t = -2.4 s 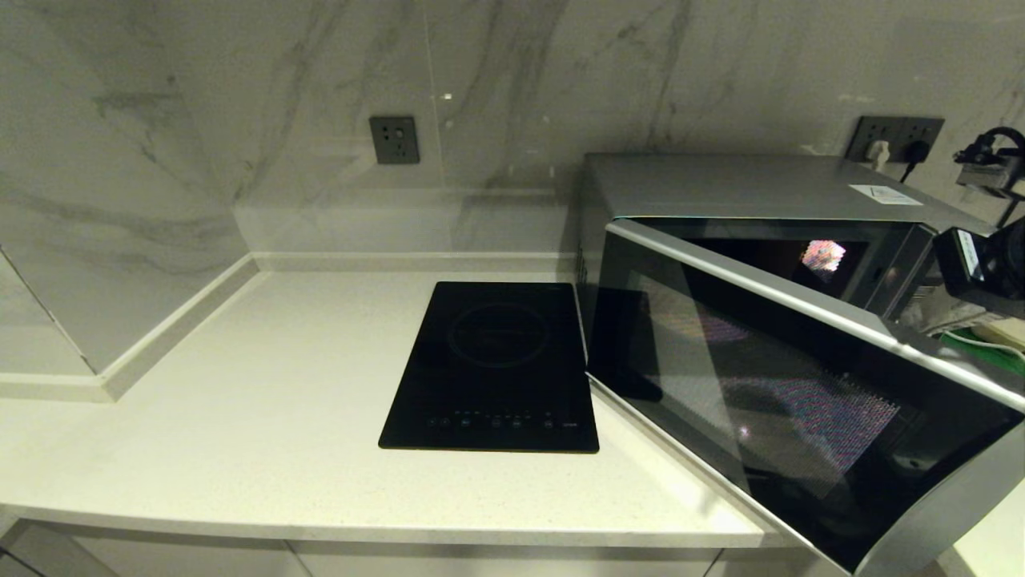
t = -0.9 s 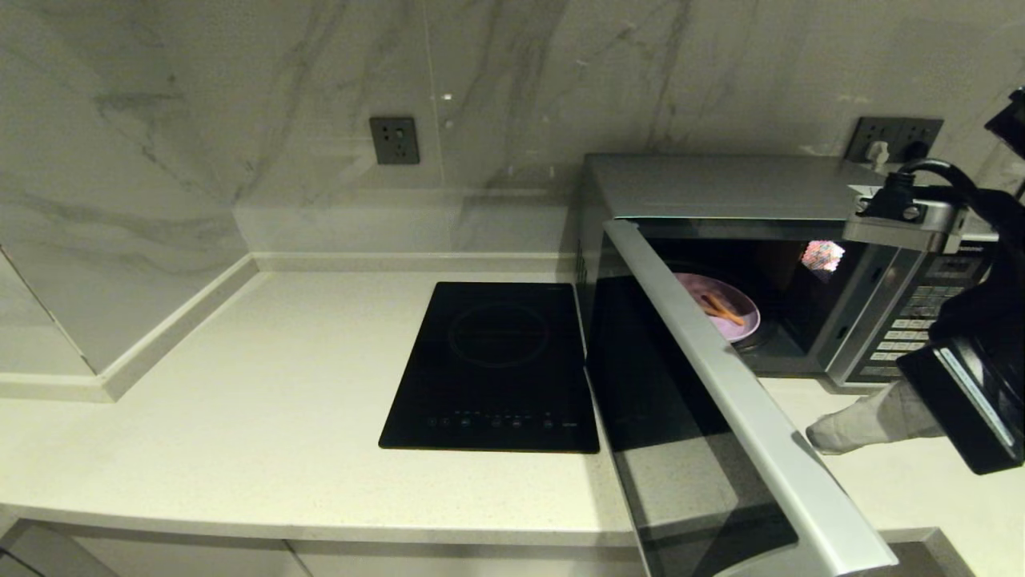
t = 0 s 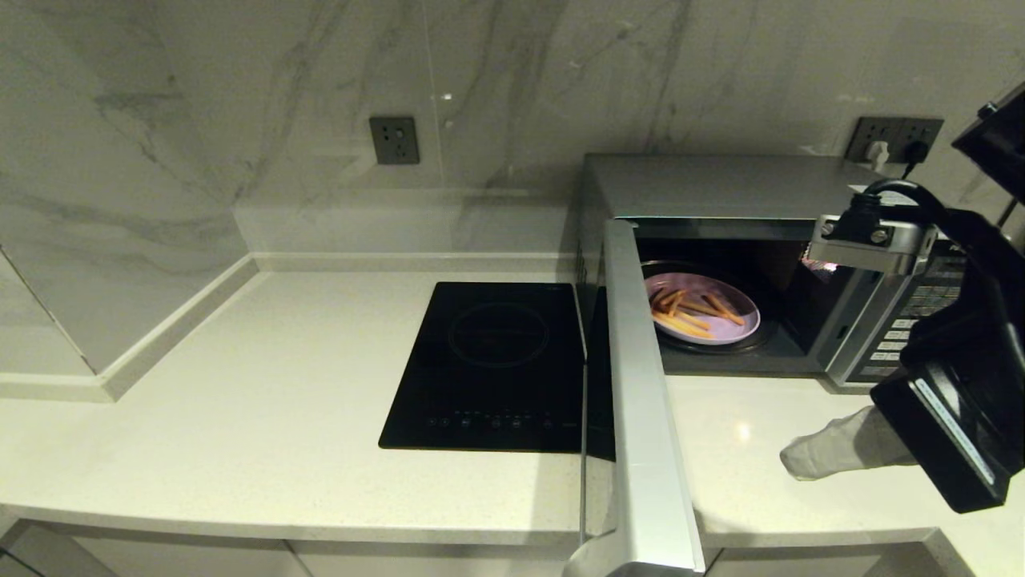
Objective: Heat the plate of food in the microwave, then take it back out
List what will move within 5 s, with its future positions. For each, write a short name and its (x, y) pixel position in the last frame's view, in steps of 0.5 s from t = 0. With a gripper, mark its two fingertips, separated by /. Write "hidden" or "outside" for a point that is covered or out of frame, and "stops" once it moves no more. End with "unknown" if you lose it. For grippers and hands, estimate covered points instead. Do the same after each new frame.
robot's right gripper: (796, 437)/(797, 436) (743, 339)/(745, 340) (753, 303)/(774, 322) (752, 316)/(792, 358) (734, 323)/(778, 371) (719, 327)/(763, 376) (715, 326)/(758, 375) (711, 325)/(754, 375) (710, 328)/(753, 378) (713, 335)/(757, 385) (716, 335)/(760, 385)

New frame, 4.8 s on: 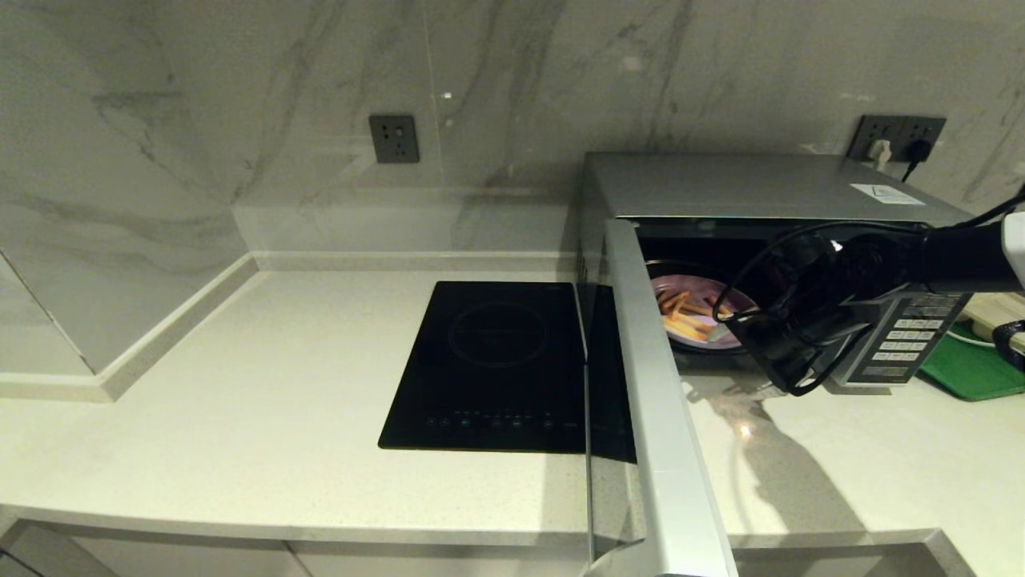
purple plate of fries: (700, 311) (700, 311) (700, 311) (697, 310) (692, 309) (687, 308) (688, 308) (697, 324) (710, 333) (728, 341) (806, 359)
robot's right gripper: (715, 335)/(759, 385) (721, 337)/(767, 386) (719, 338)/(765, 387) (725, 345)/(758, 380) (739, 345)/(740, 346) (737, 334)/(738, 336) (741, 334)/(742, 335) (753, 344)/(754, 345) (767, 356)/(768, 358) (791, 366)/(793, 367) (882, 393)/(884, 395)

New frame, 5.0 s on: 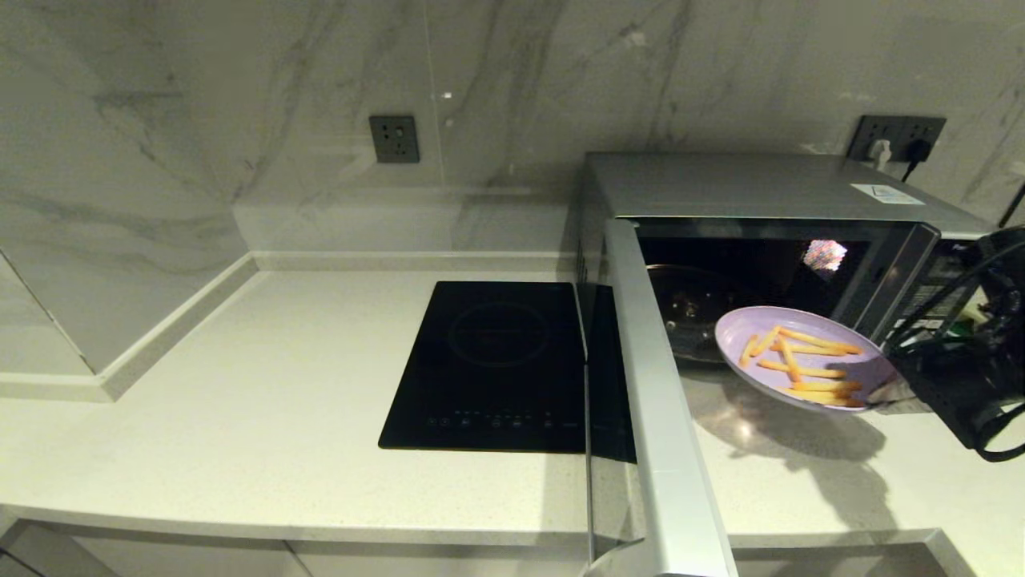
purple plate of fries: (806, 359) (921, 388) (1003, 430) (1001, 436) (994, 444) (987, 453) (980, 460) stops
robot's right gripper: (882, 393)/(884, 395) (1008, 434)/(1010, 437) outside outside outside outside outside outside outside outside (901, 305)/(904, 307)

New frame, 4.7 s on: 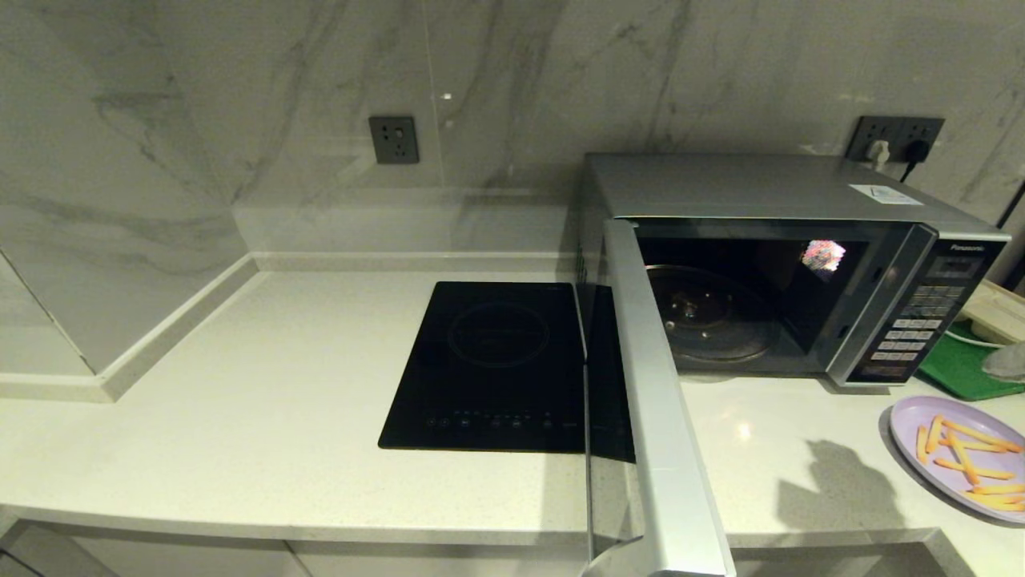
silver microwave door with black window: (649, 422) (649, 422) (649, 422) (659, 423) (670, 425) (727, 418) (769, 390) (768, 337) (766, 316) stops
robot's right gripper: (993, 354)/(995, 356) (821, 261)/(823, 262) (670, 272)/(673, 273) (627, 305)/(630, 305) (631, 331)/(633, 331) (698, 316)/(701, 317) (818, 314)/(821, 315) (913, 325)/(915, 327) (941, 308)/(943, 310) (949, 279)/(951, 280) (936, 276)/(938, 278)

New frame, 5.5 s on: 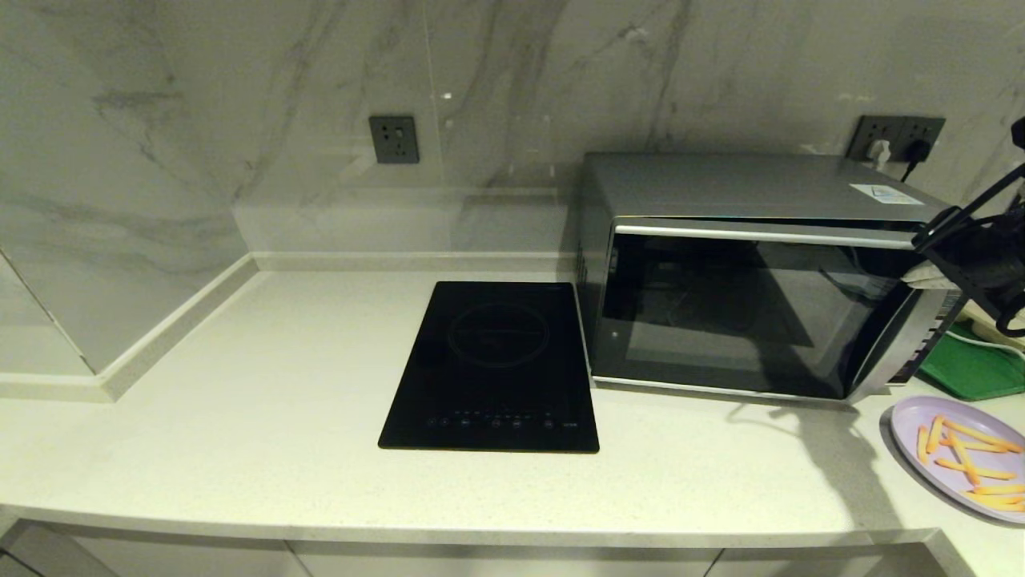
robot's right gripper: (914, 269)/(916, 270) (904, 261)/(906, 262) (900, 261)/(902, 262) (892, 249)/(894, 251) (889, 254)/(891, 255) (940, 303)/(942, 305) outside outside outside outside outside

